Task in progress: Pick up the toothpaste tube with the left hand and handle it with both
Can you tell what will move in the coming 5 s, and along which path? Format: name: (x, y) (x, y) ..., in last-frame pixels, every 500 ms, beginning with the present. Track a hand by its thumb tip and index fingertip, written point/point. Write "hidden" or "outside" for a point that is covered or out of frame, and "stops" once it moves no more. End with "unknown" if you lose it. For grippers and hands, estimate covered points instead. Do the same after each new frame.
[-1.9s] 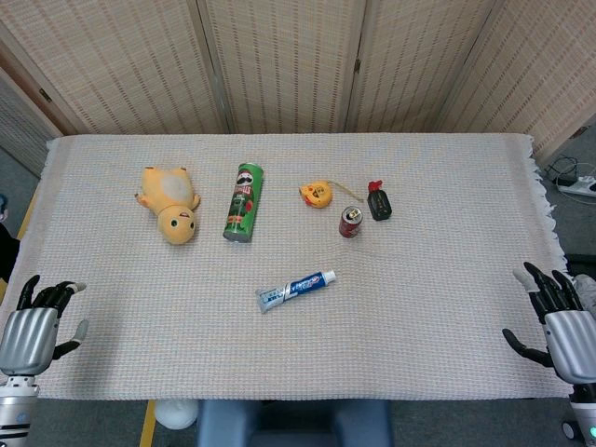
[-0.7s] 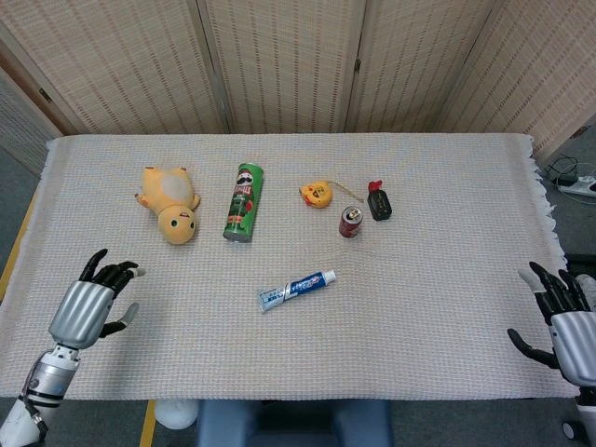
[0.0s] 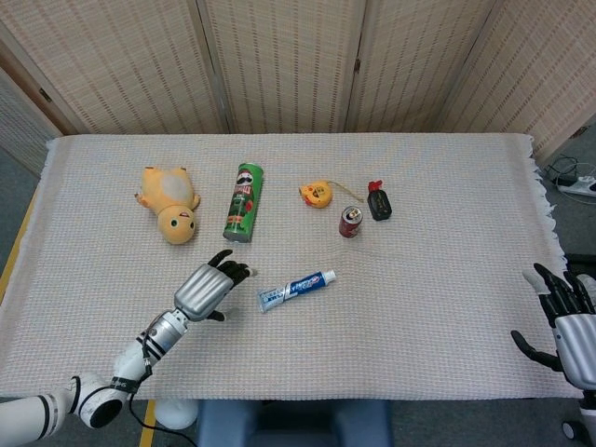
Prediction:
blue and white toothpaste tube: (294, 290) (294, 290) (295, 289) (294, 286) (271, 282) (234, 287) (233, 289) (232, 290) (231, 287) (234, 283) (254, 286)
left hand: (224, 318)/(255, 272) (256, 318)/(285, 274) (270, 311)/(293, 272) (268, 301)/(283, 276) (248, 295)/(260, 274) (209, 298)/(227, 273) (216, 305)/(233, 276) (219, 306)/(236, 277) (221, 299)/(231, 275) (228, 292)/(233, 273) (247, 295)/(254, 275)
right hand: (513, 332)/(523, 271) (514, 333)/(524, 272) (516, 333)/(527, 271) (517, 332)/(528, 271) (516, 332)/(527, 271) (513, 333)/(523, 271) (517, 335)/(528, 273) (519, 336)/(530, 275) (516, 335)/(526, 275) (492, 334)/(497, 273) (425, 324)/(413, 267)

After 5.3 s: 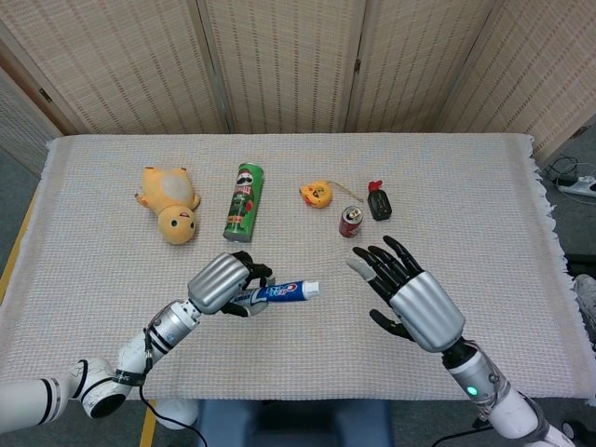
blue and white toothpaste tube: (273, 293) (277, 298) (277, 298) (277, 299) (277, 301) (276, 304) (273, 306) (259, 298) (243, 291) (232, 289) (232, 289)
left hand: (265, 304)/(274, 281) (271, 308)/(279, 285) (272, 309)/(279, 285) (272, 310)/(278, 288) (271, 313)/(277, 290) (270, 316)/(277, 293) (269, 316)/(275, 294) (251, 307)/(259, 287) (227, 297)/(240, 272) (205, 291)/(226, 254) (122, 270)/(128, 238)
right hand: (372, 312)/(347, 260) (338, 313)/(310, 262) (324, 311)/(295, 261) (320, 305)/(292, 254) (321, 300)/(295, 248) (322, 295)/(295, 246) (315, 298)/(284, 251) (351, 292)/(327, 242) (408, 284)/(397, 230) (459, 280)/(459, 224) (500, 313)/(500, 256)

